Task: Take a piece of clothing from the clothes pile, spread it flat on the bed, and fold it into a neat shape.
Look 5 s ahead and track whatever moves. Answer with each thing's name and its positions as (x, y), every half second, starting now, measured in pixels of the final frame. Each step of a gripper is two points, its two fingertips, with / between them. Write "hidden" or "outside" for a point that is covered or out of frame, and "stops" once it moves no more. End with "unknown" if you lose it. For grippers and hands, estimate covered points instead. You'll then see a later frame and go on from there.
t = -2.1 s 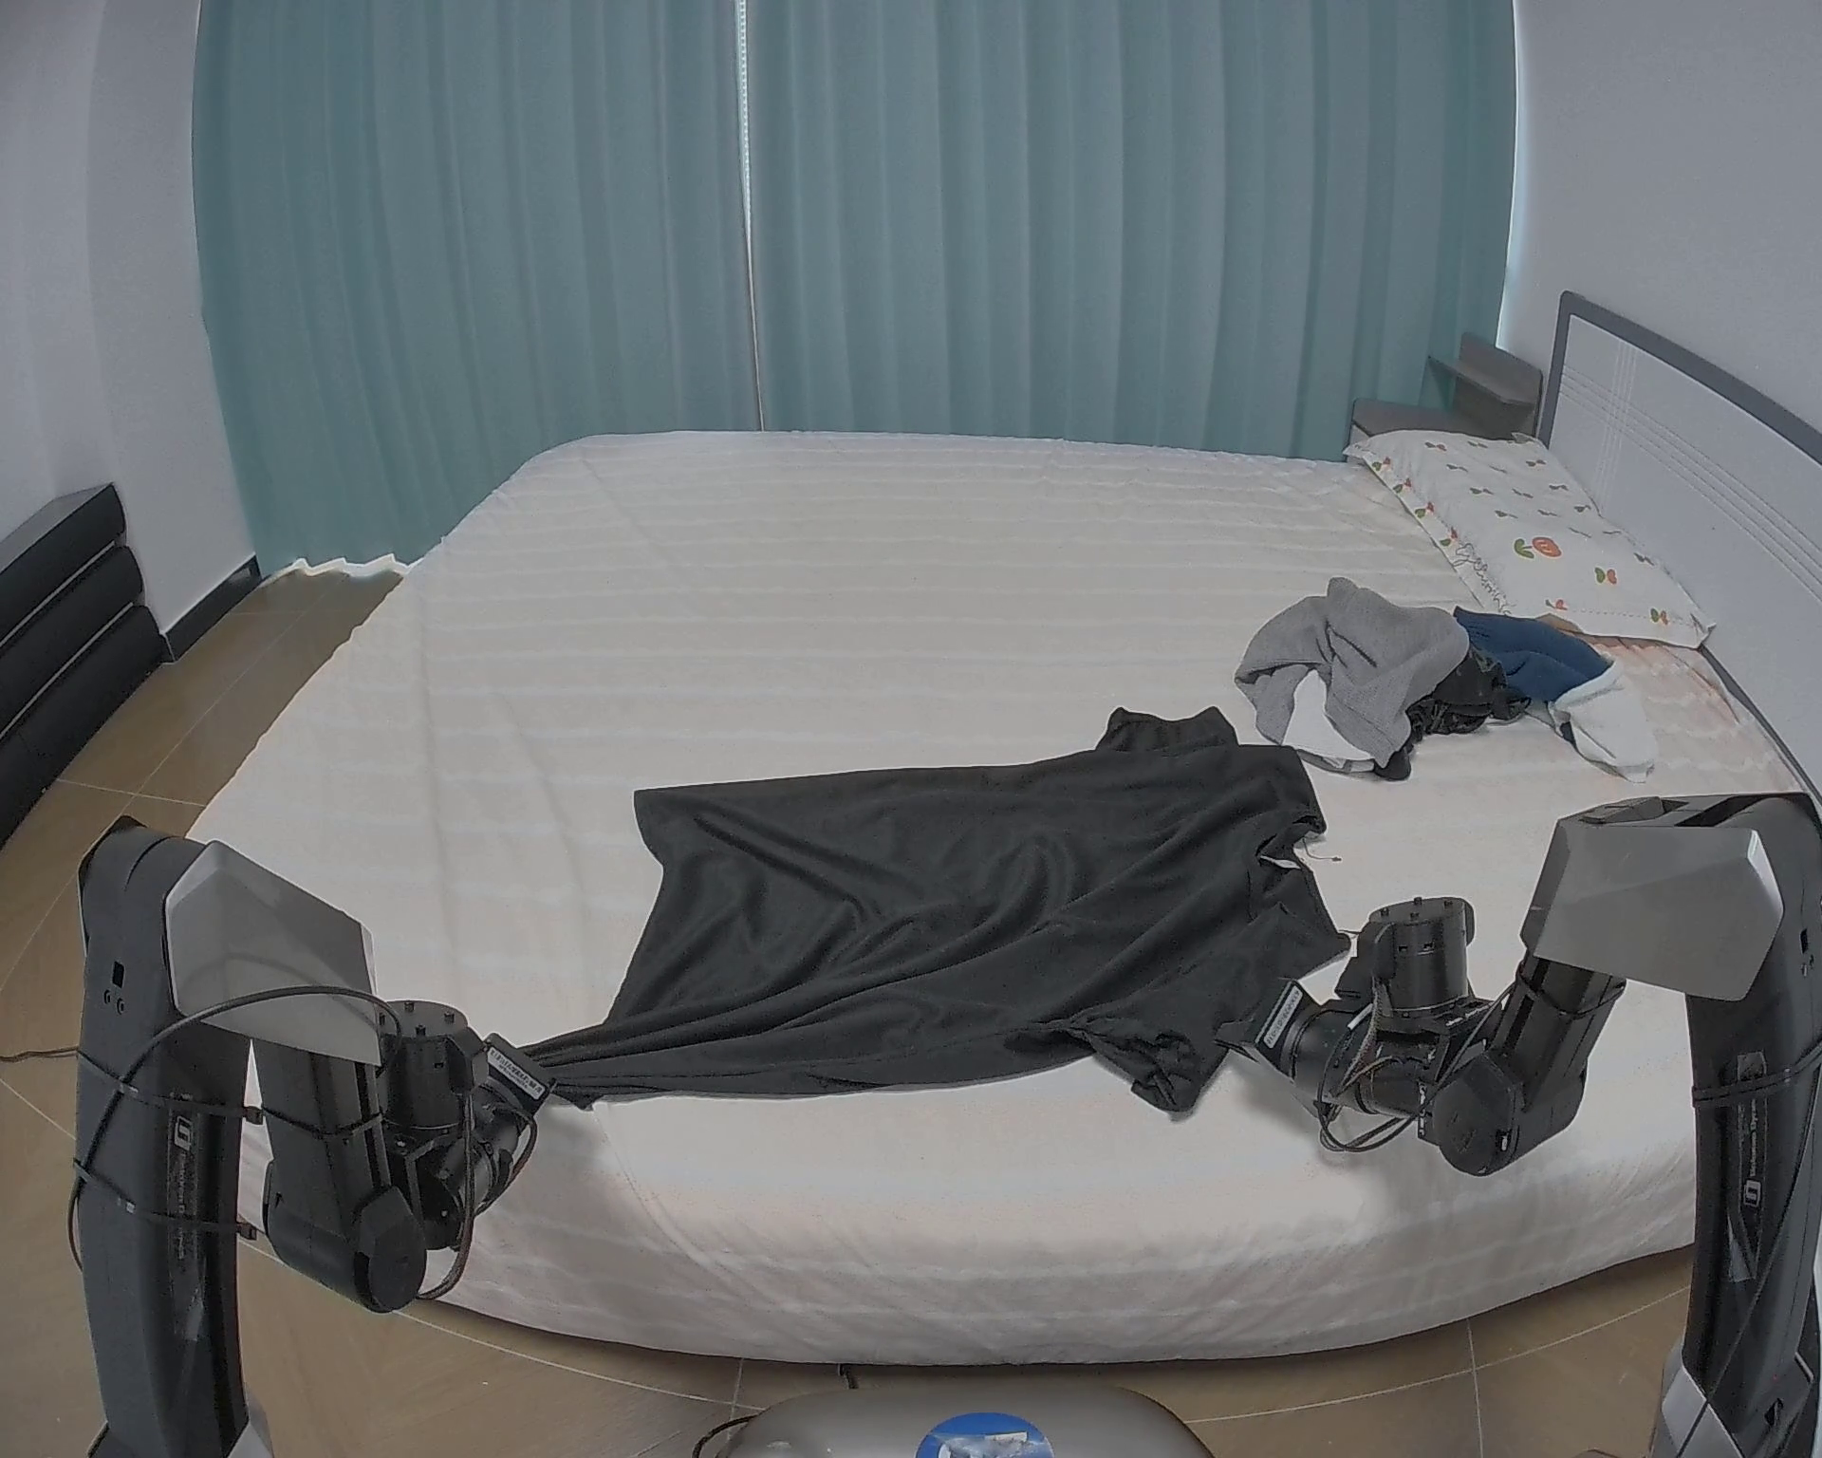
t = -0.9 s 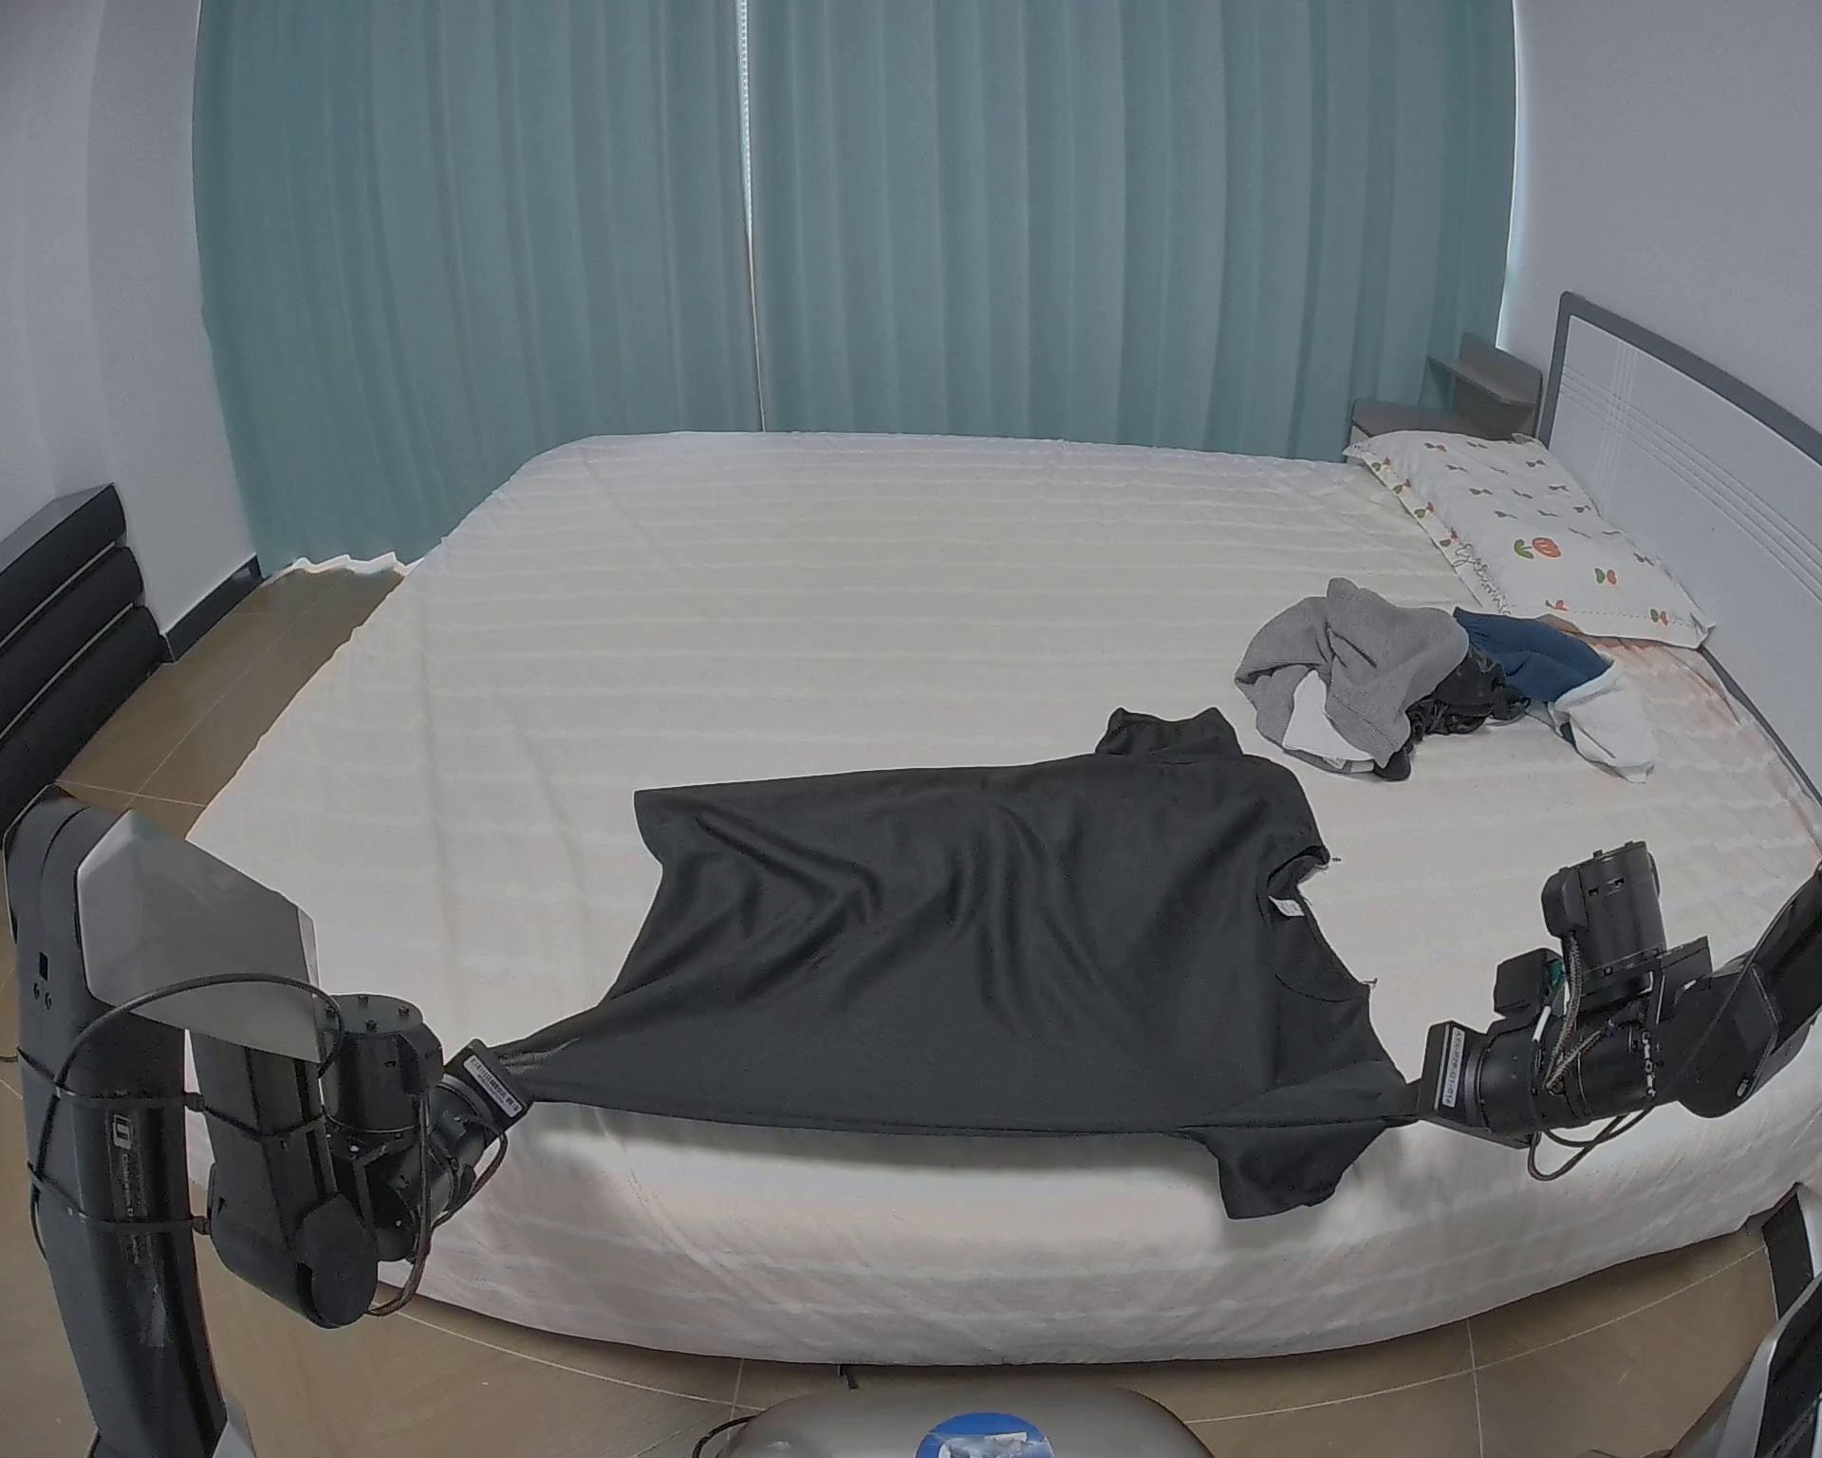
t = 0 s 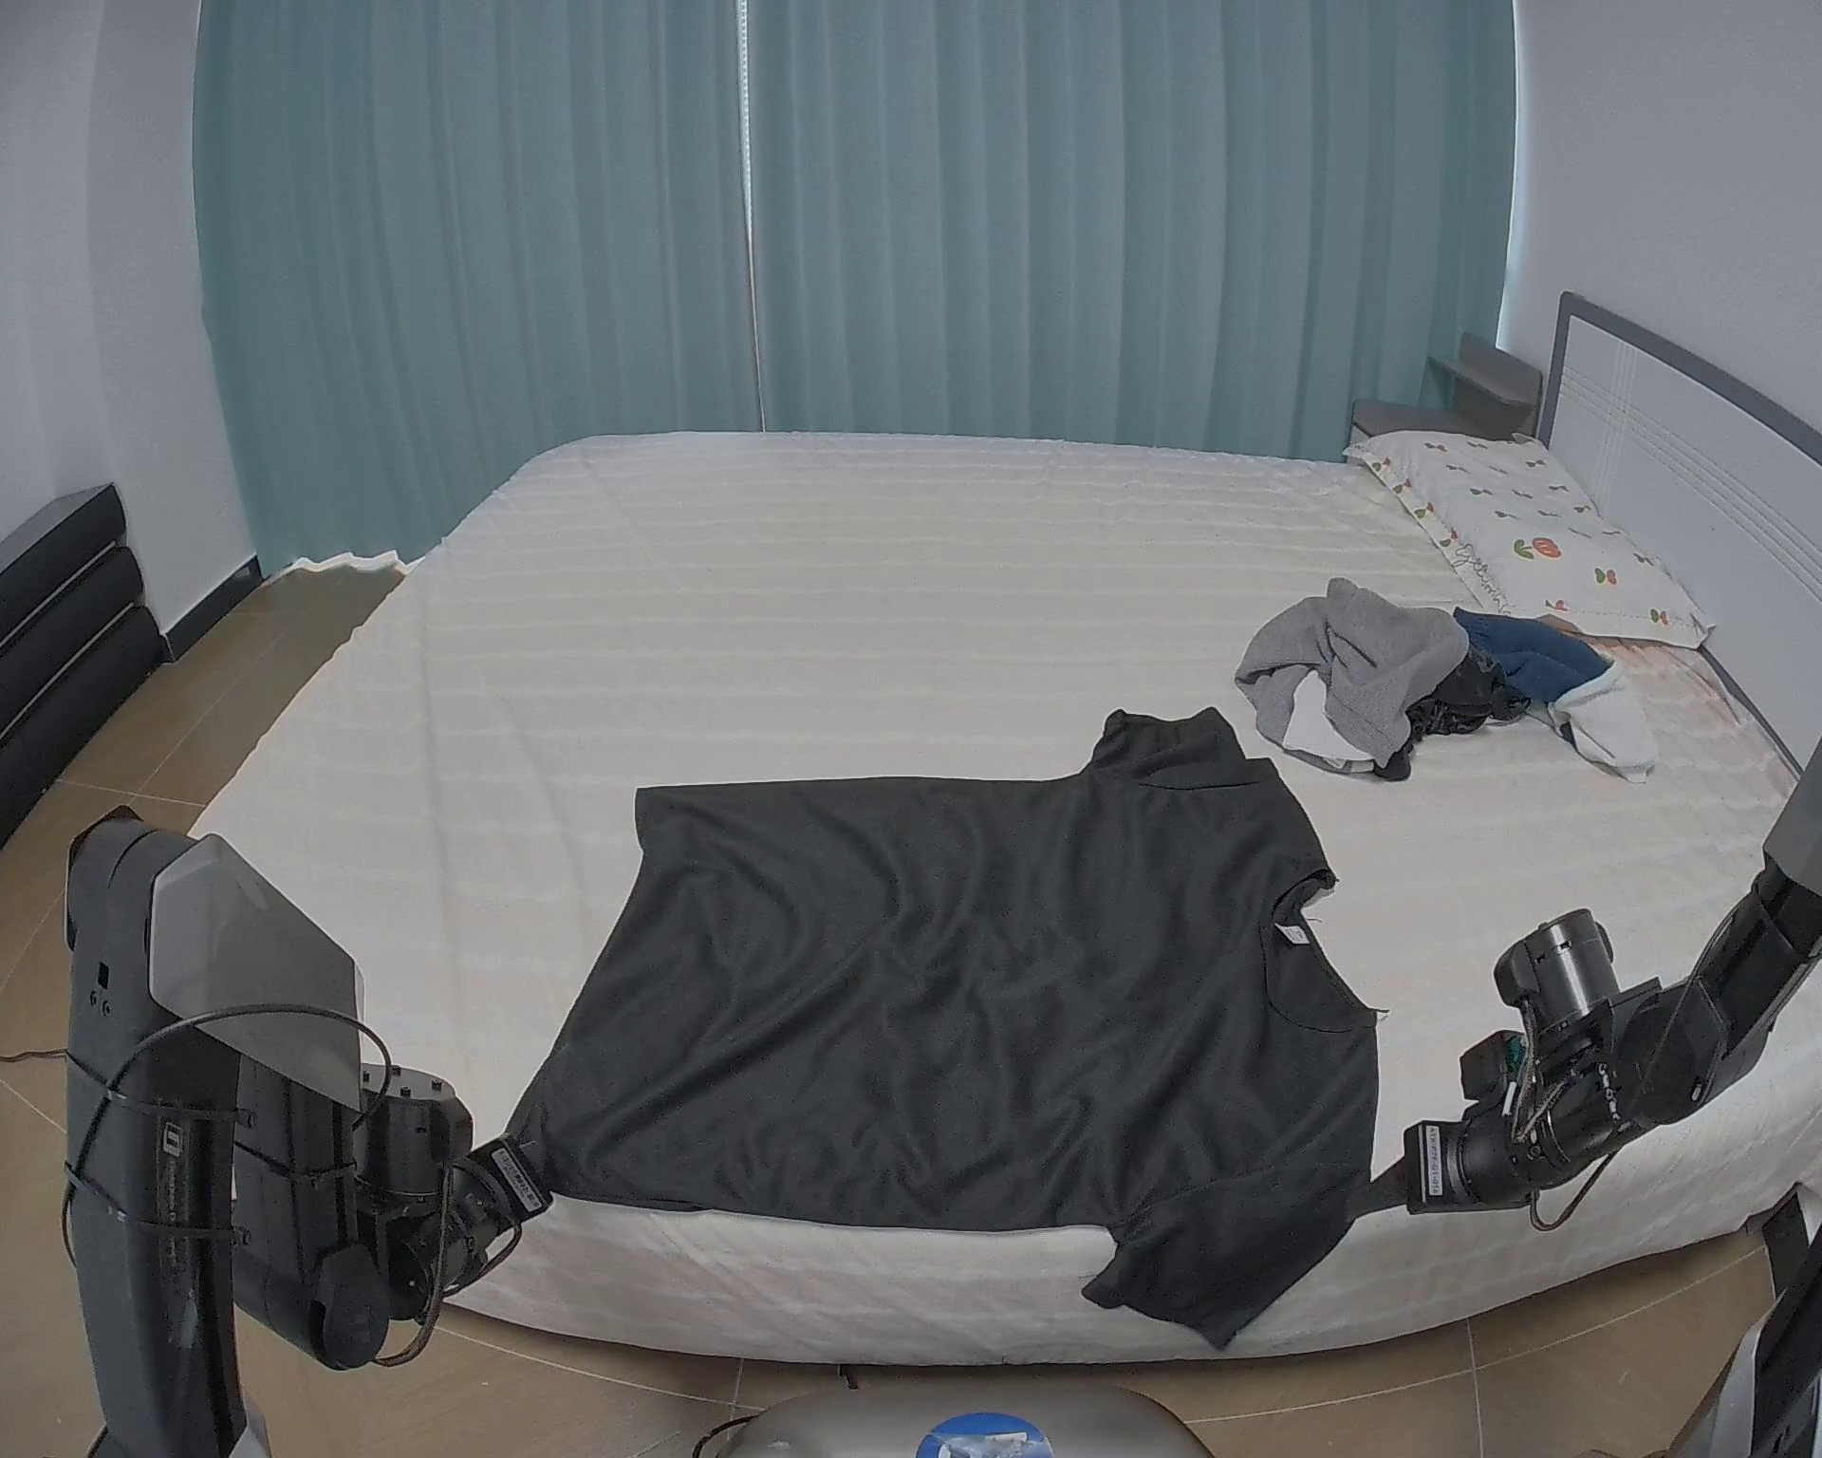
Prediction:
black T-shirt: (994, 1002) (994, 1002) (996, 1002) (1003, 1003) (1016, 1005) (1016, 1011) (1016, 1038) (1019, 1063) (1033, 1079) (1048, 1095) (1056, 1105)
robot's left gripper: (480, 1179)/(532, 1152) (460, 1188)/(560, 1137) (469, 1177)/(563, 1119) (470, 1181)/(564, 1123) (471, 1186)/(567, 1130) (468, 1162)/(561, 1101) (471, 1141)/(559, 1073) (478, 1142)/(563, 1070) (484, 1138)/(568, 1066) (515, 1099)/(593, 1019) (564, 933)/(647, 855)
robot's right gripper: (1358, 1195)/(1412, 1196) (1335, 1109)/(1432, 1131) (1338, 1094)/(1385, 1111) (1401, 1128)/(1406, 1129) (1437, 1133)/(1442, 1134) (1391, 1098)/(1486, 1119) (1380, 958)/(1450, 1031) (1344, 956)/(1402, 1042) (1335, 963)/(1394, 1049) (1337, 934)/(1386, 1030) (1351, 946)/(1396, 1044)

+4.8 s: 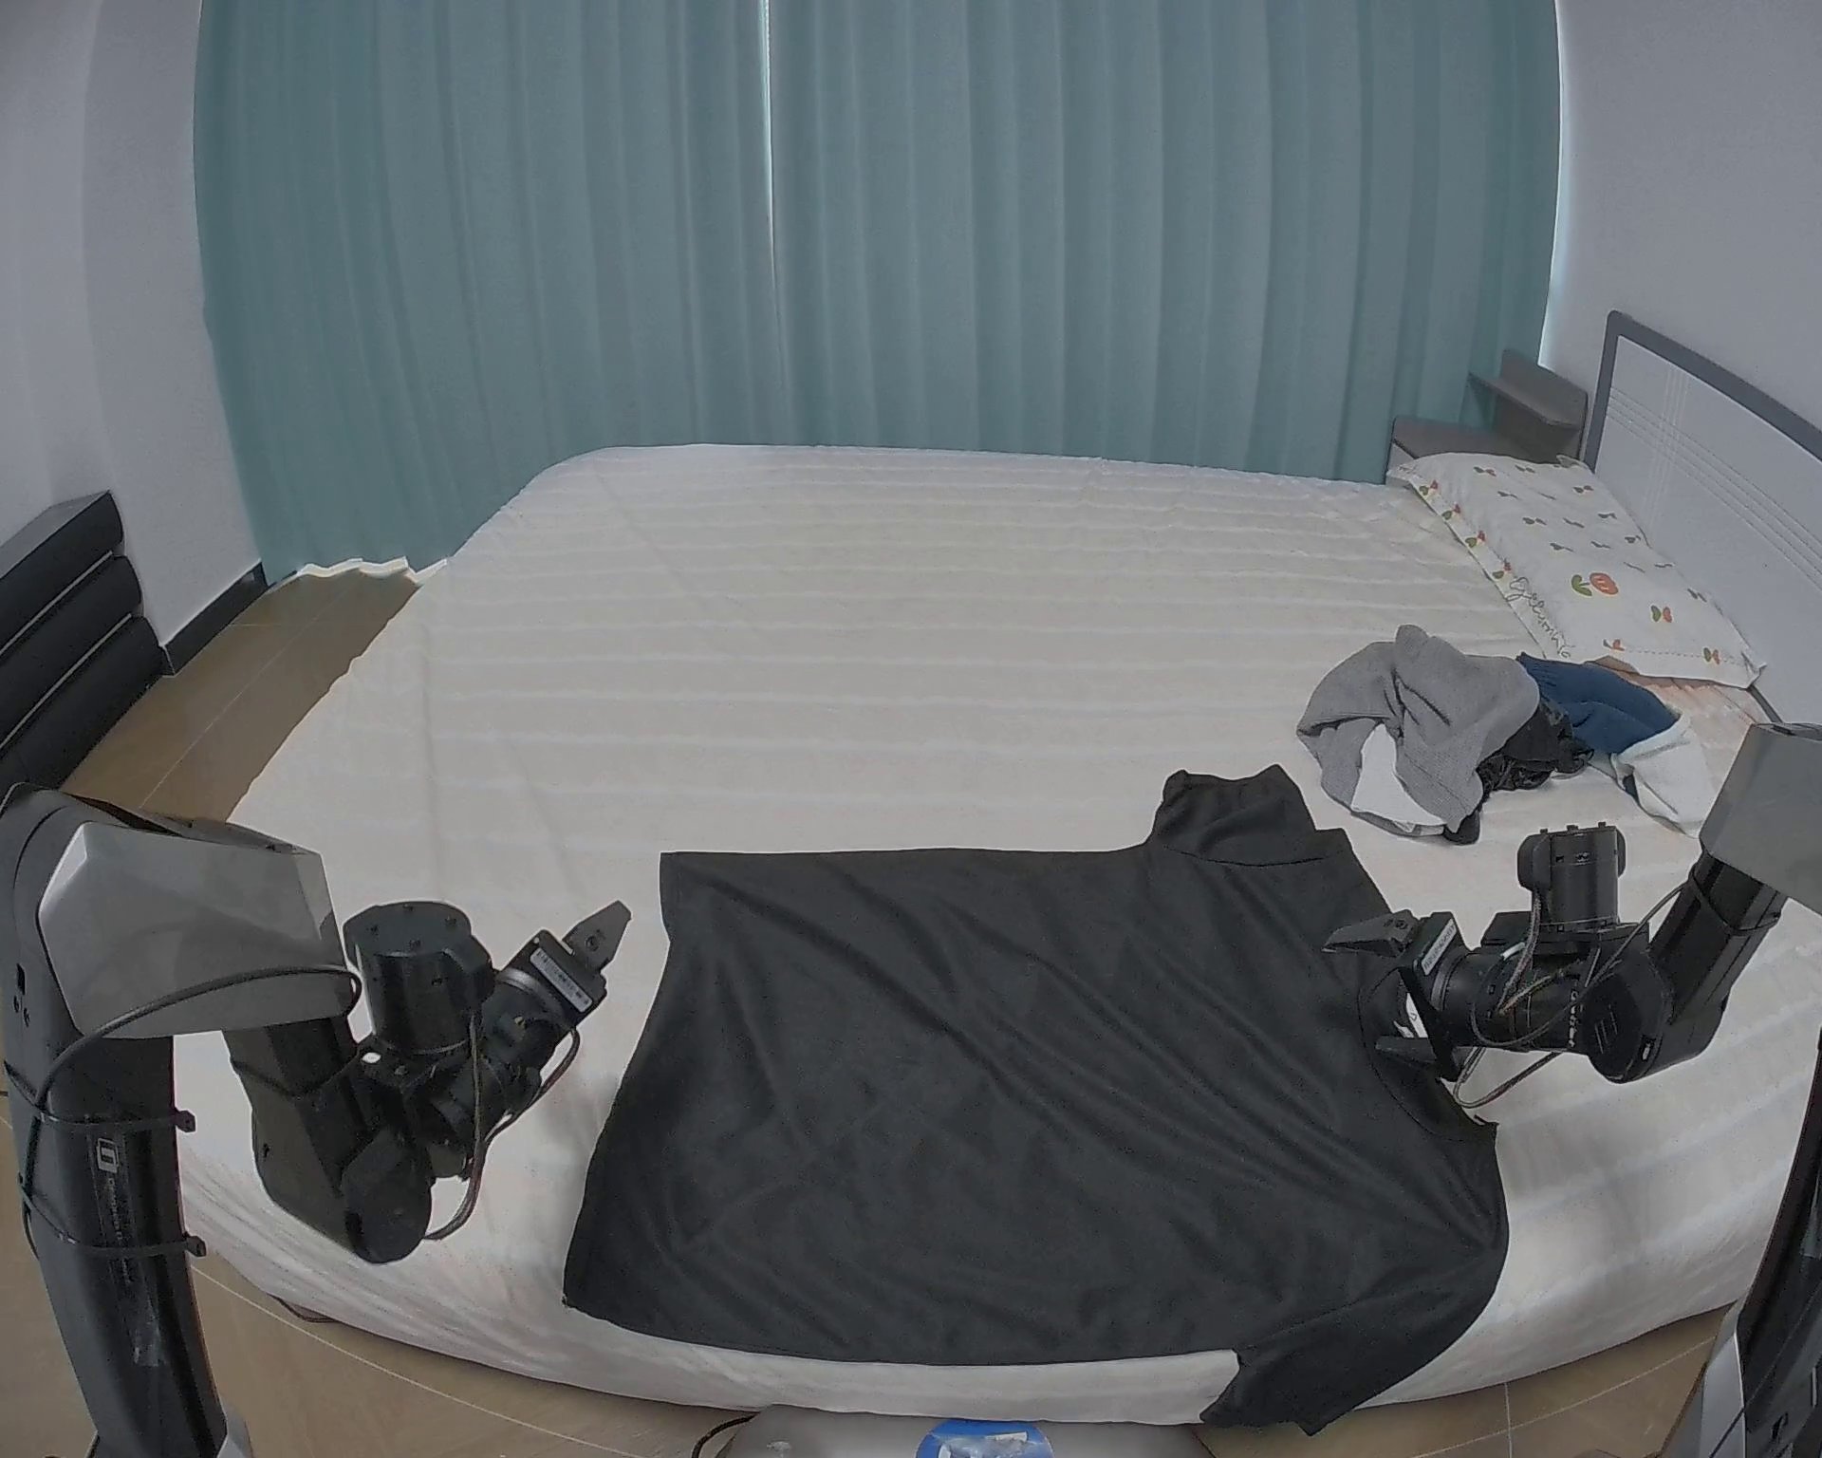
robot's left gripper: (536, 996)/(616, 917) (601, 862)/(683, 785) (634, 865)/(710, 795) (641, 889)/(716, 821) (674, 838)/(678, 834) (649, 812)/(653, 808) (637, 816)/(641, 812) (638, 840)/(641, 836) (635, 853)/(639, 849) stops
robot's right gripper: (1339, 931)/(1386, 1029) (1386, 898)/(1411, 1000) (1393, 955)/(1410, 1059) (1391, 967)/(1408, 1070) (1391, 967)/(1408, 1071) (1390, 968)/(1407, 1072) (1389, 968)/(1407, 1071) (1372, 909)/(1404, 1001) (1338, 776)/(1402, 854) (1298, 773)/(1372, 832) (1316, 803)/(1386, 861)

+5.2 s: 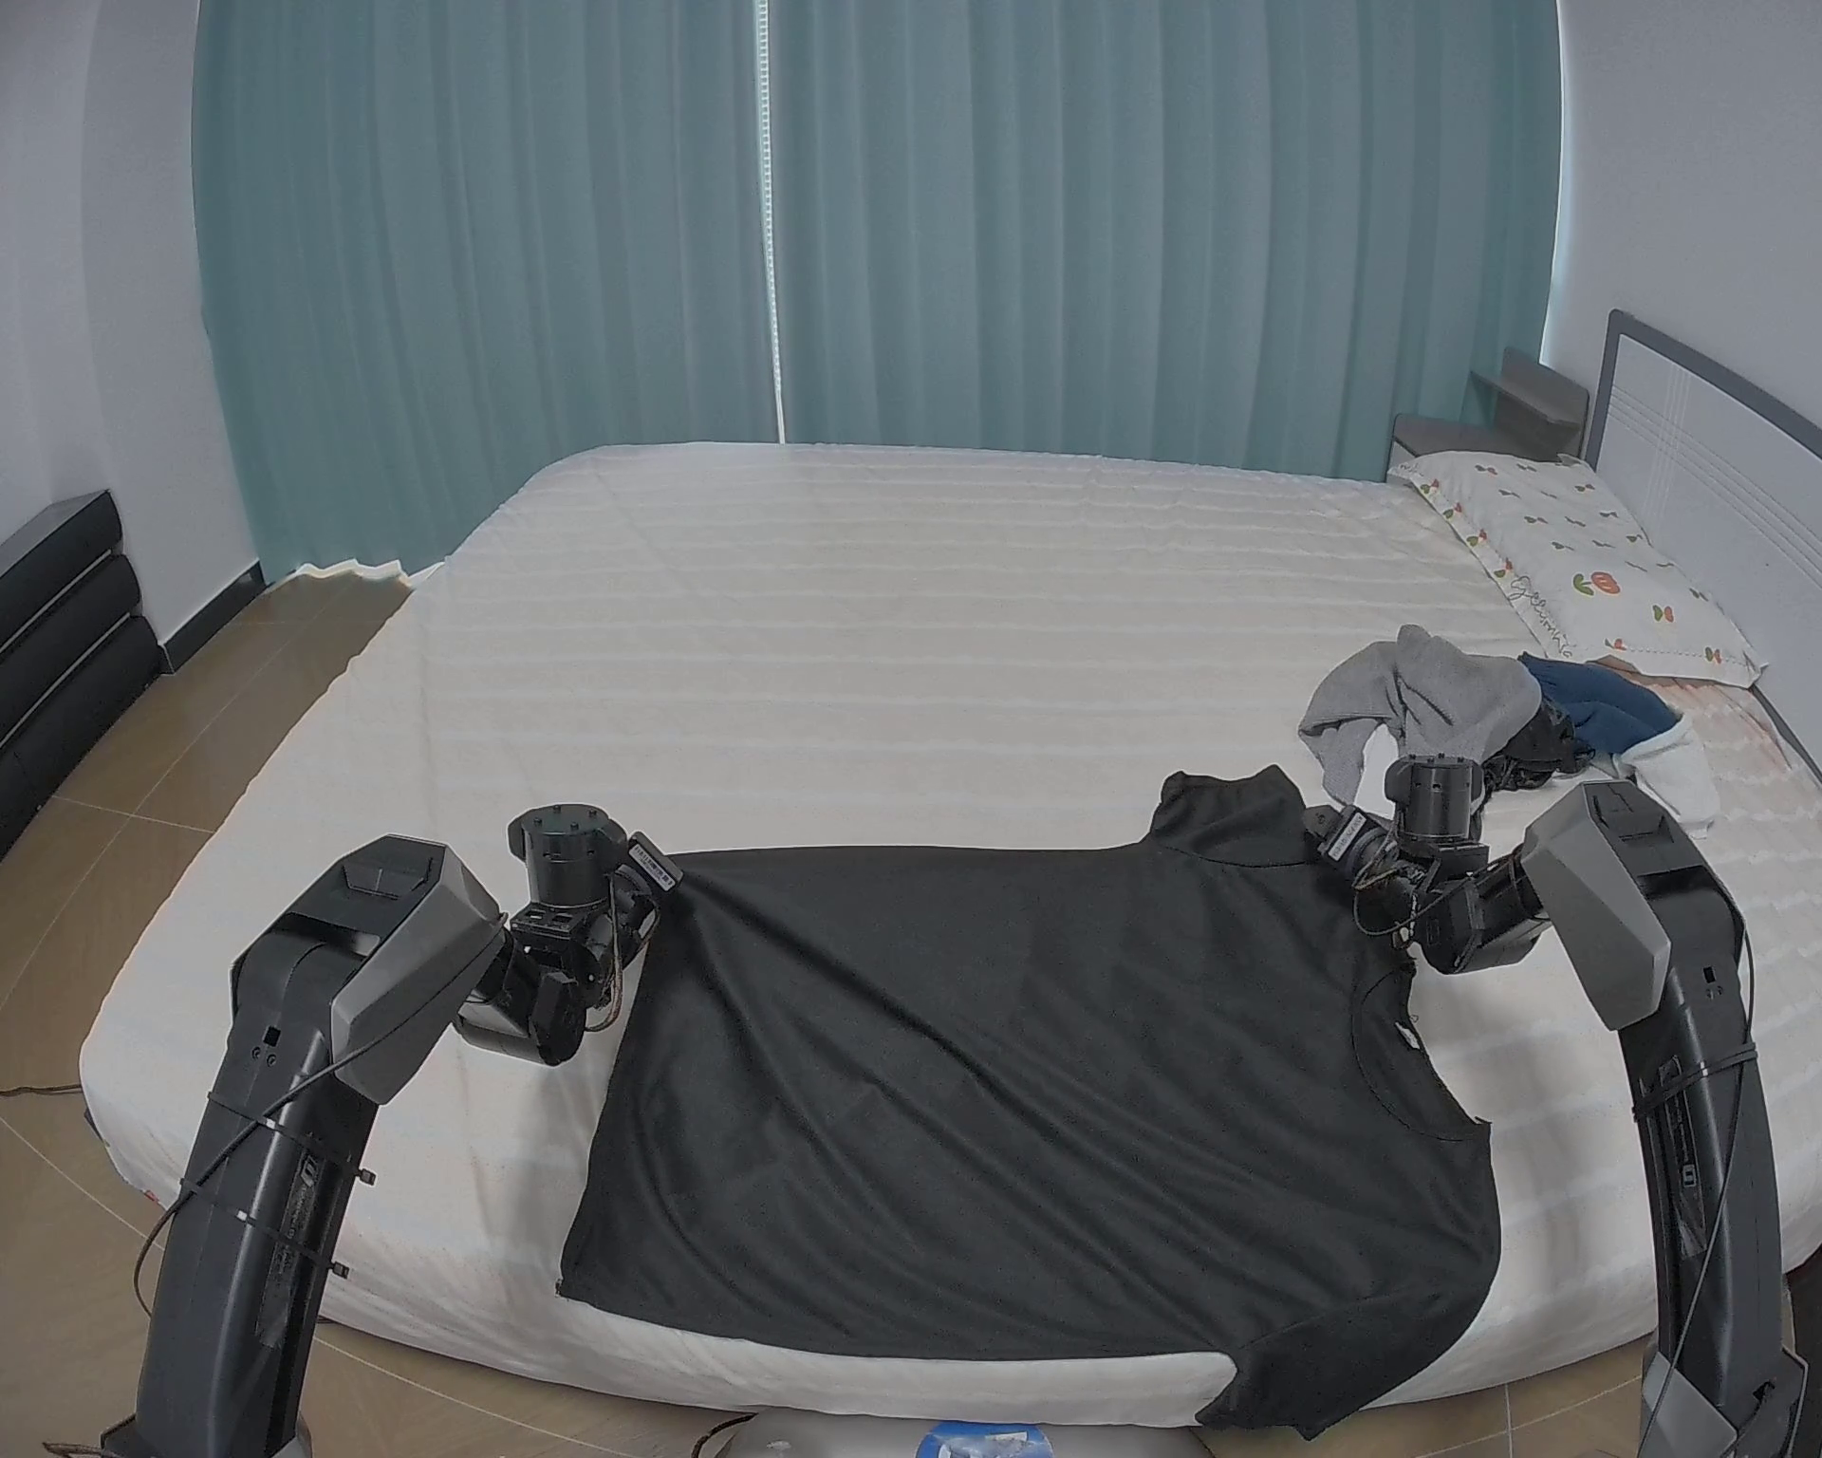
black T-shirt: (1045, 1099) (1045, 1099) (1046, 1081) (1048, 1074) (1049, 1079) (1051, 1085) (1051, 1085) (1049, 1078) (1048, 1071) (1048, 1053) (1050, 1029)
robot's left gripper: (636, 863)/(640, 859) (636, 858)/(640, 854) (634, 827)/(638, 823) (637, 830)/(641, 827) (641, 848)/(650, 839) (609, 871)/(679, 808) (575, 857)/(643, 785) (558, 884)/(628, 800) (566, 1092)/(646, 1006) (603, 1175)/(683, 1094) (590, 1177)/(665, 1094)
robot's right gripper: (1313, 809)/(1383, 866) (1359, 815)/(1363, 819) (1379, 725)/(1383, 729) (1377, 722)/(1381, 726) (1362, 779)/(1365, 782) (1334, 751)/(1403, 806) (1393, 761)/(1463, 821) (1432, 847)/(1497, 916) (1439, 1002)/(1488, 1079) (1438, 1074)/(1478, 1151) (1427, 1101)/(1465, 1175)

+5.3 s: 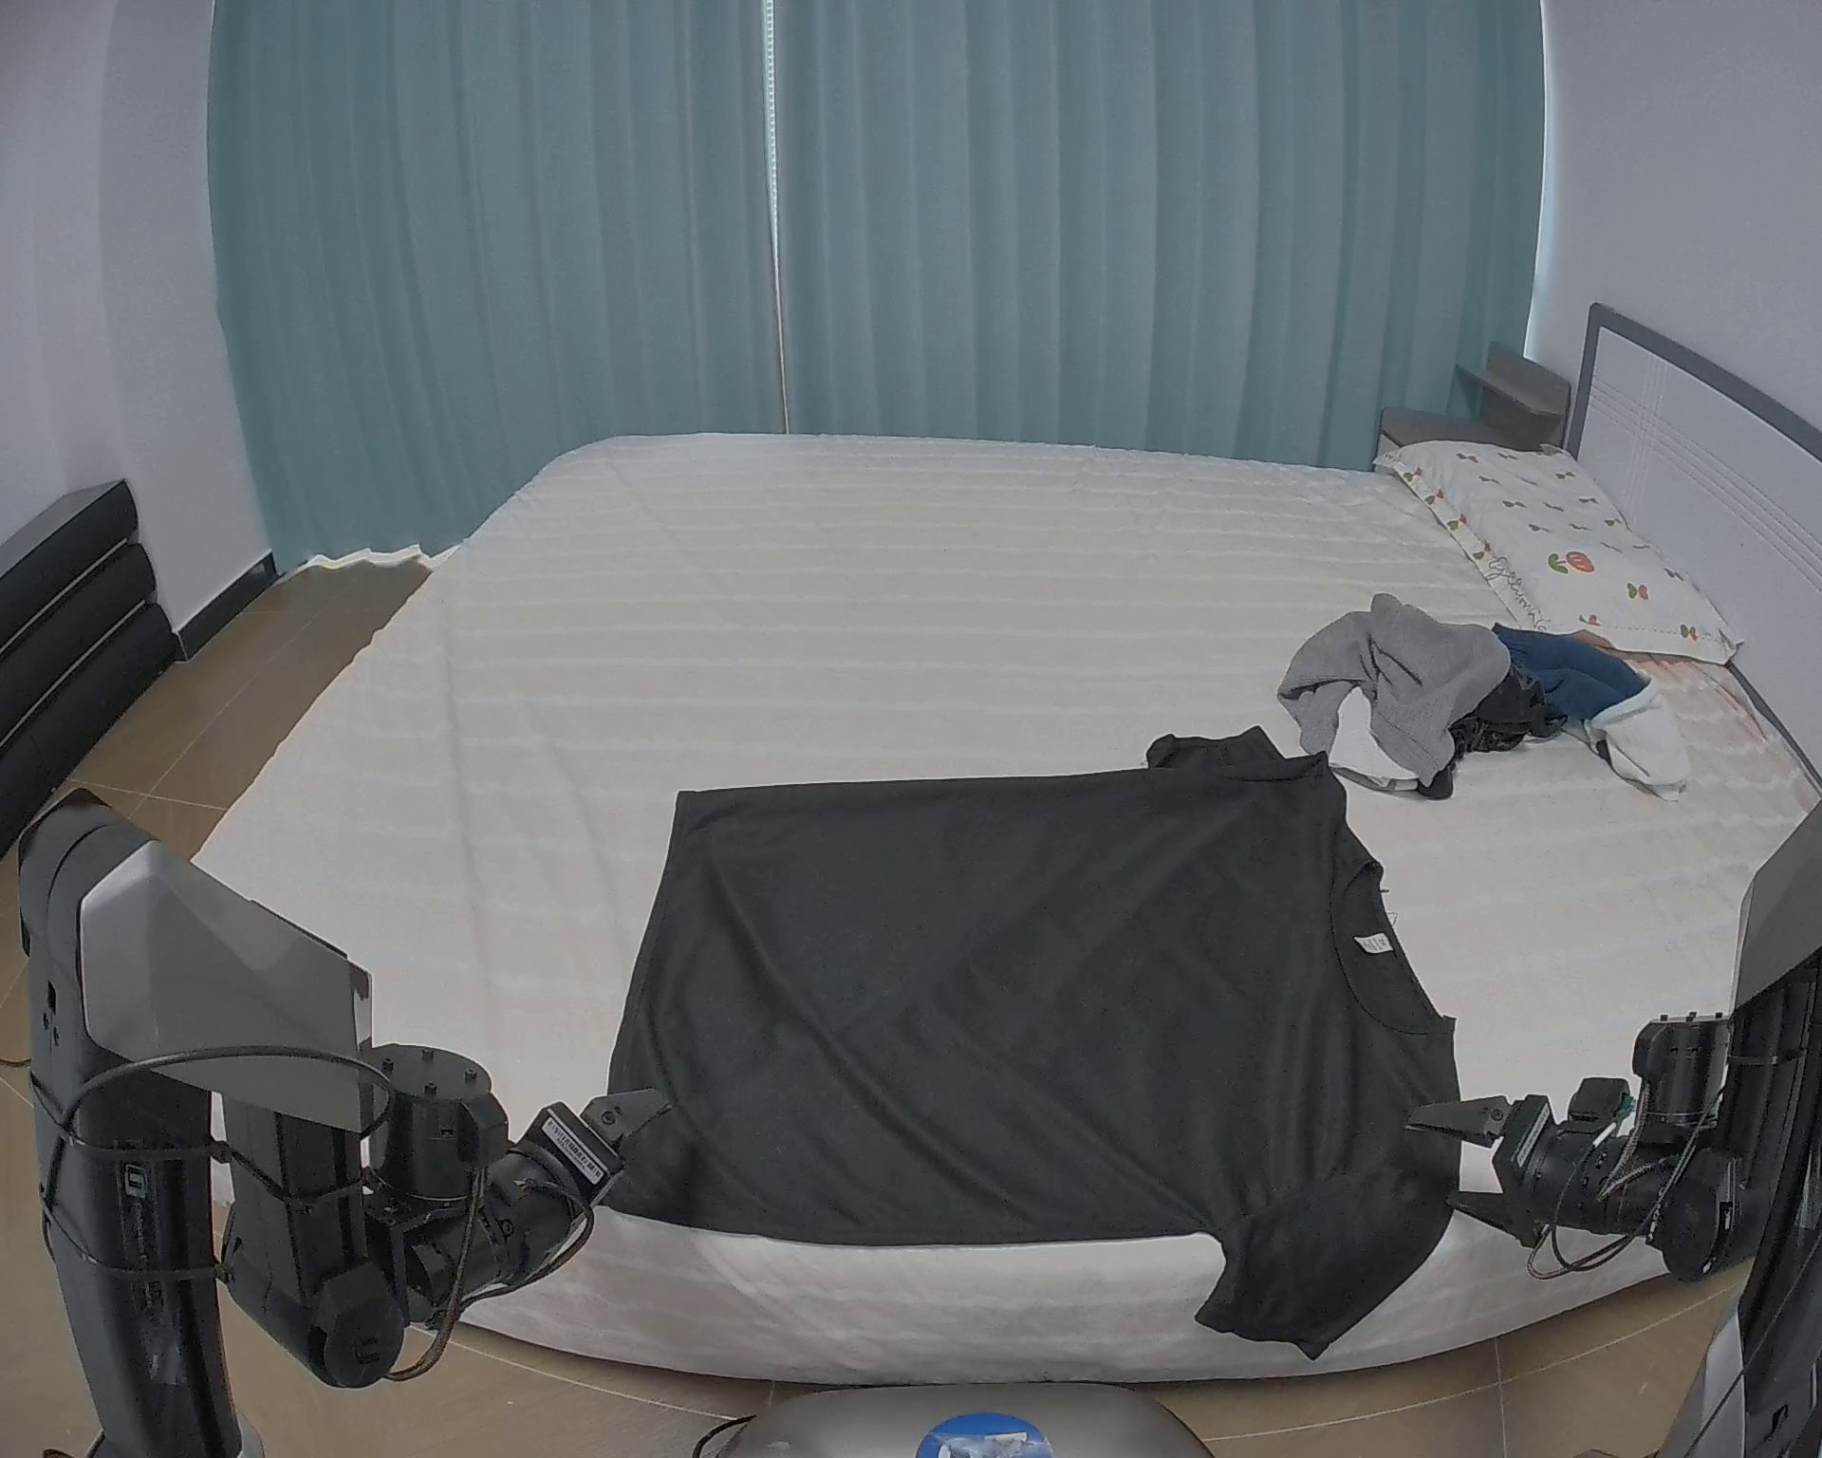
black T-shirt: (1051, 1014) (1055, 994) (1027, 998) (1019, 999) stops
robot's left gripper: (585, 1190)/(655, 1103) (585, 1201)/(651, 1109) (573, 1199)/(641, 1109) (543, 1208)/(627, 1135) (551, 1176)/(637, 1109) (561, 1165)/(565, 1161) stops
robot's right gripper: (1420, 1110)/(1457, 1186) (1427, 1105)/(1458, 1188) (1429, 1103)/(1460, 1186) (1428, 1104)/(1459, 1187) (1425, 1105)/(1457, 1188) (1425, 1106)/(1457, 1189) (1431, 1066)/(1478, 1139) (1372, 1052)/(1430, 1115) (1371, 1055)/(1433, 1113) (1400, 1029)/(1404, 1032) (1385, 963)/(1397, 974)

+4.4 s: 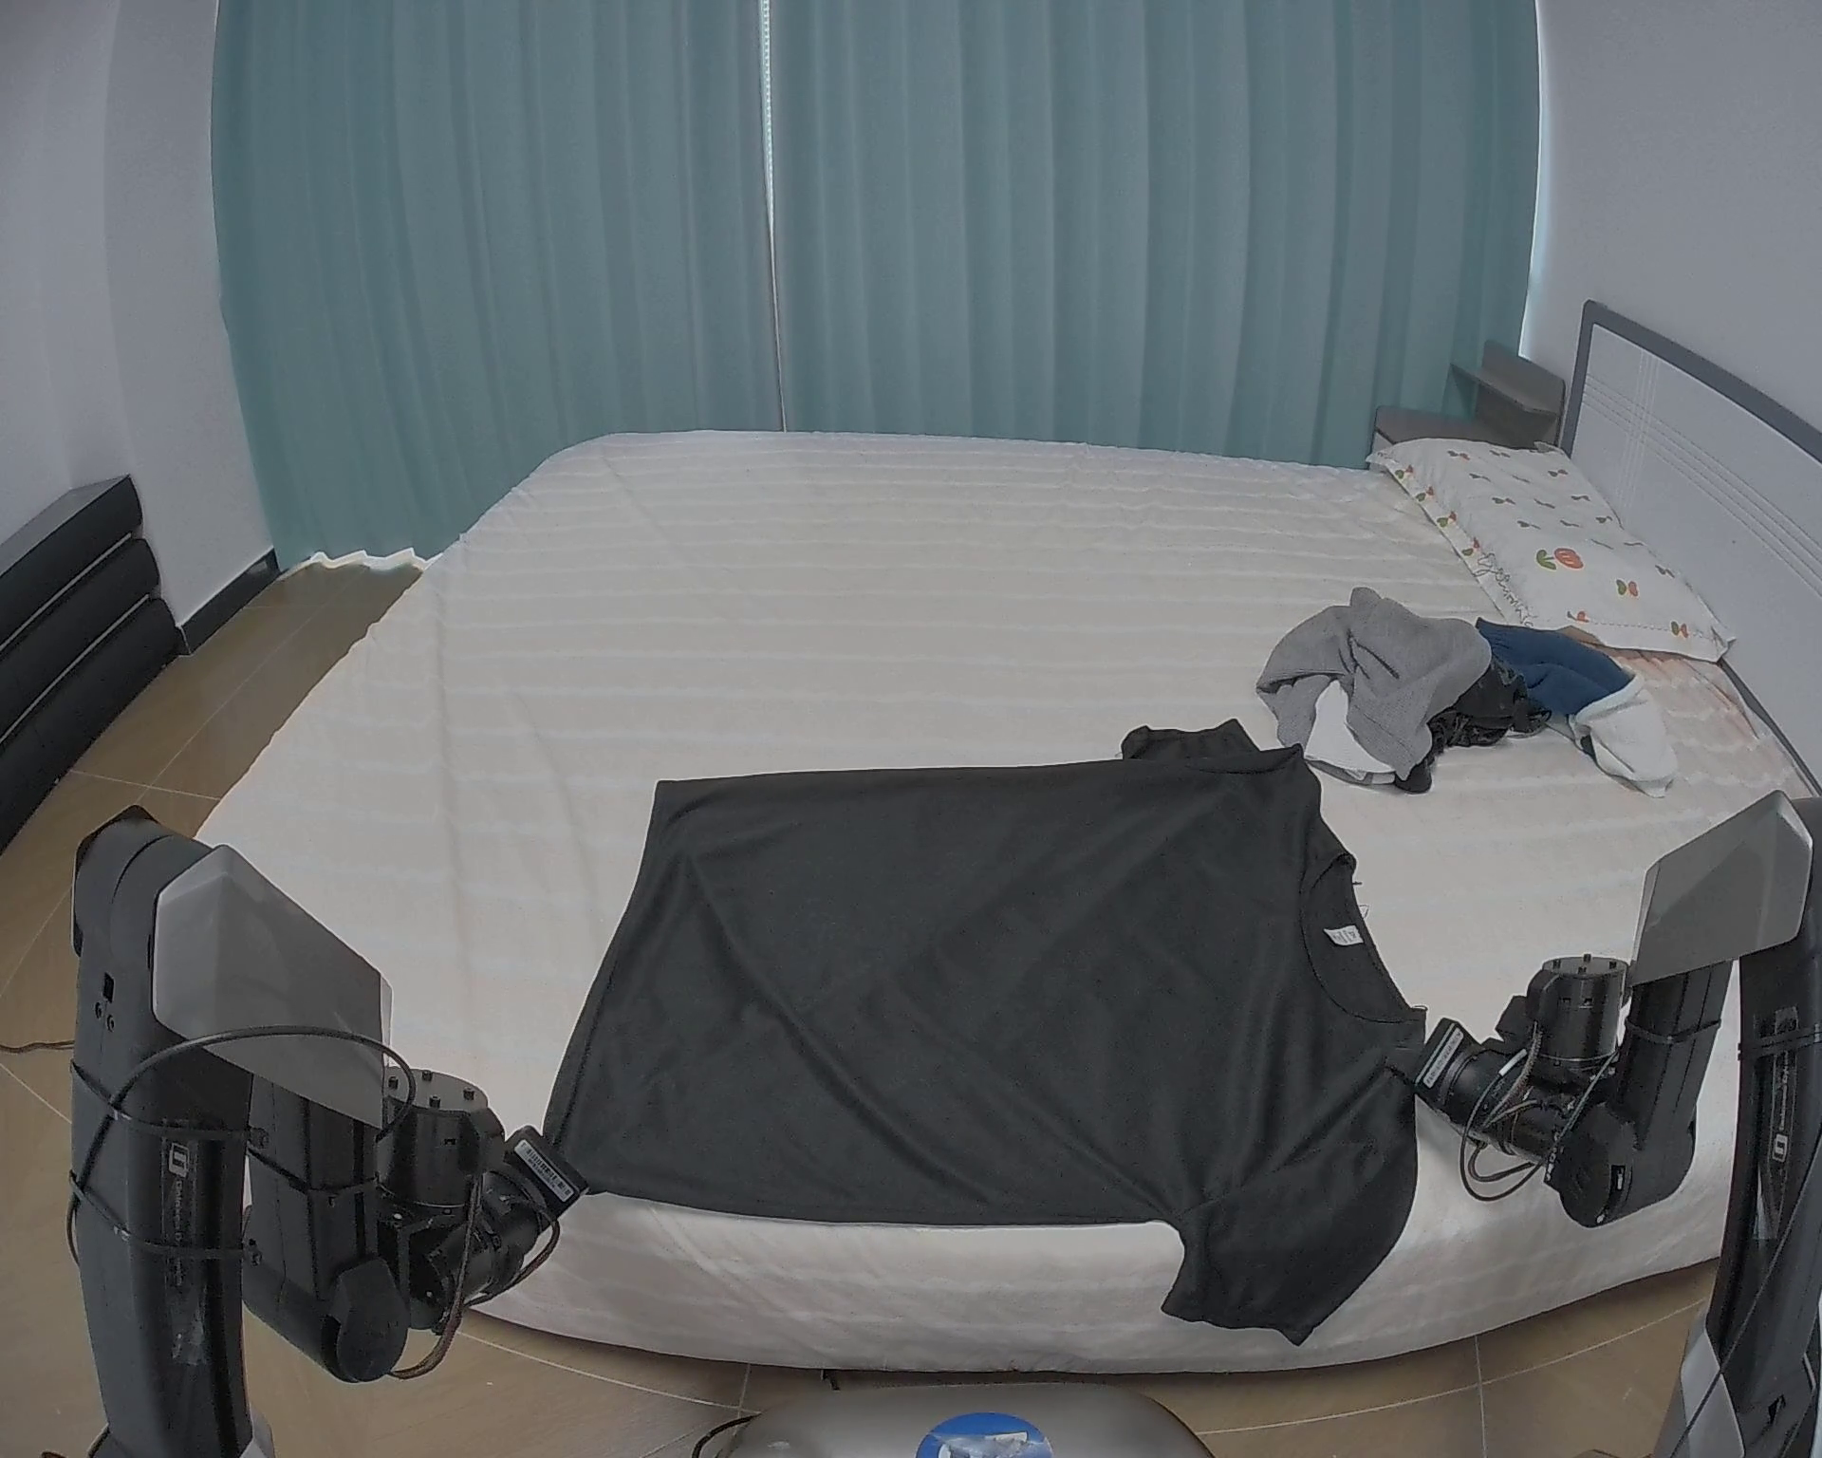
black T-shirt: (1016, 997) (1014, 991) (1014, 991) (1014, 991) (1014, 991) (1015, 992) (1020, 1000) (1025, 1019) (1028, 1047) (1026, 1081) (1019, 1084)
robot's left gripper: (555, 1173)/(560, 1168) (554, 1172)/(558, 1167) (555, 1173)/(559, 1169) (556, 1174)/(560, 1169) (556, 1174)/(561, 1170) (557, 1174)/(561, 1170) (545, 1187)/(551, 1184) (527, 1205)/(533, 1202) (516, 1236)/(523, 1234) (515, 1303)/(522, 1301) (514, 1296)/(522, 1295)
robot's right gripper: (1400, 1046)/(1403, 1050) (1391, 973)/(1396, 977) (1385, 978)/(1442, 1039) (1358, 1110)/(1416, 1158) (1348, 1139)/(1399, 1175) (1404, 1166)/(1408, 1168) (1427, 1196)/(1431, 1199) (1439, 1260)/(1444, 1262) (1475, 1269)/(1480, 1270) (1502, 1285)/(1507, 1286) (1520, 1268)/(1525, 1268)

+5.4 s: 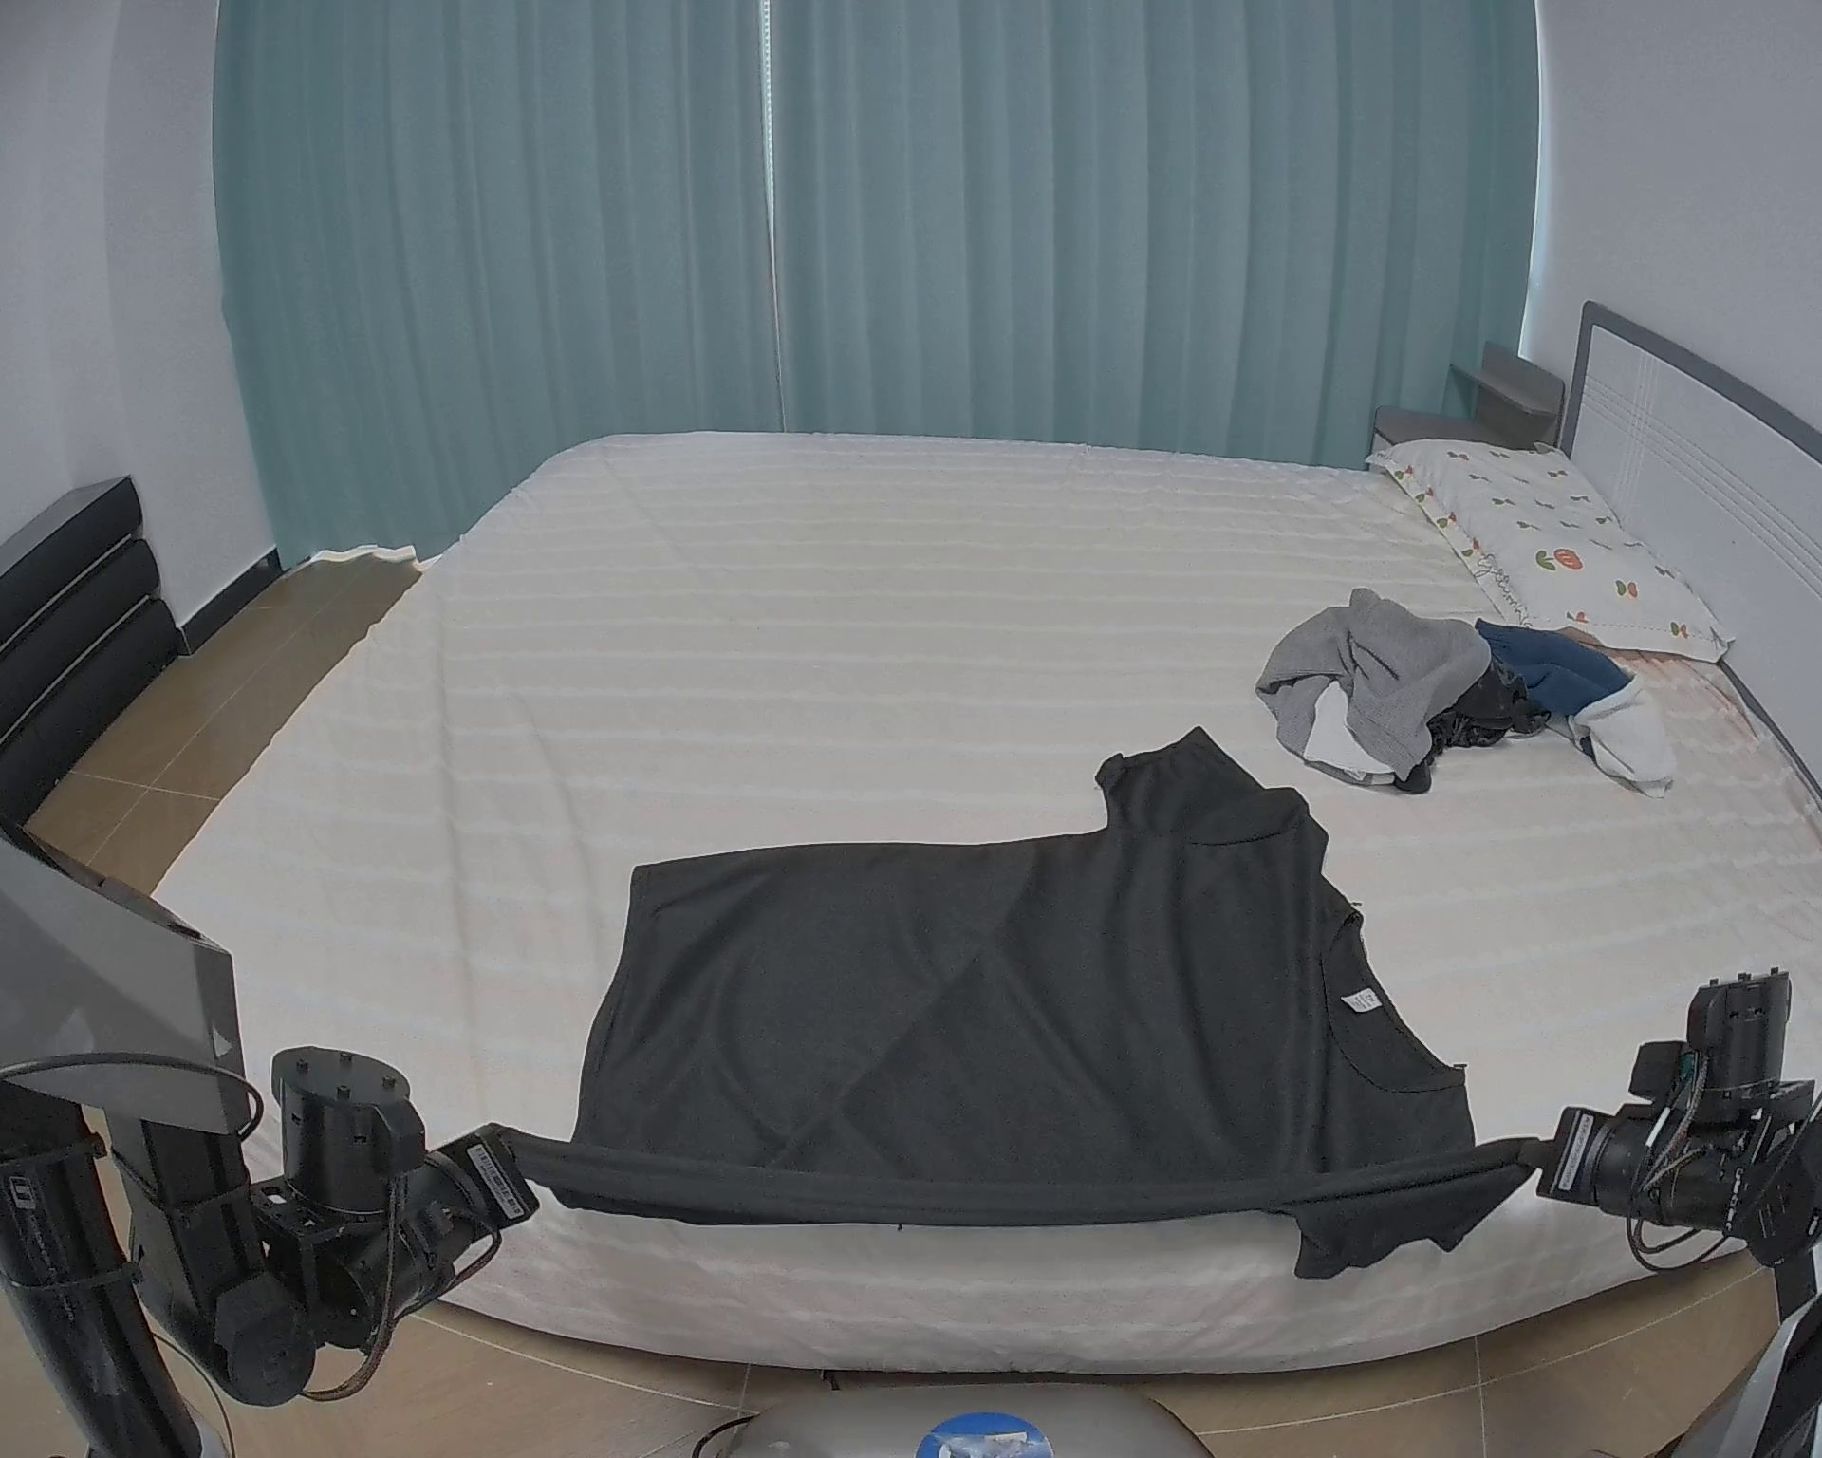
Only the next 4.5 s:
robot's left gripper: (489, 1155)/(495, 1152) (504, 1099)/(510, 1096) (499, 1092)/(505, 1088) (489, 1106)/(495, 1102) (519, 1057)/(525, 1053) (547, 1044)/(552, 1041) (564, 1039)/(569, 1036) (569, 1045)/(582, 1037) (518, 1068)/(605, 999) (521, 1085)/(595, 1003)
robot's right gripper: (1533, 1142)/(1538, 1143) (1502, 1028)/(1507, 1030) (1512, 984)/(1517, 986) (1525, 1012)/(1530, 1013) (1501, 984)/(1506, 984) (1455, 968)/(1460, 969) (1415, 970)/(1420, 971) (1394, 974)/(1407, 976) (1374, 942)/(1451, 1000) (1373, 935)/(1406, 1031)

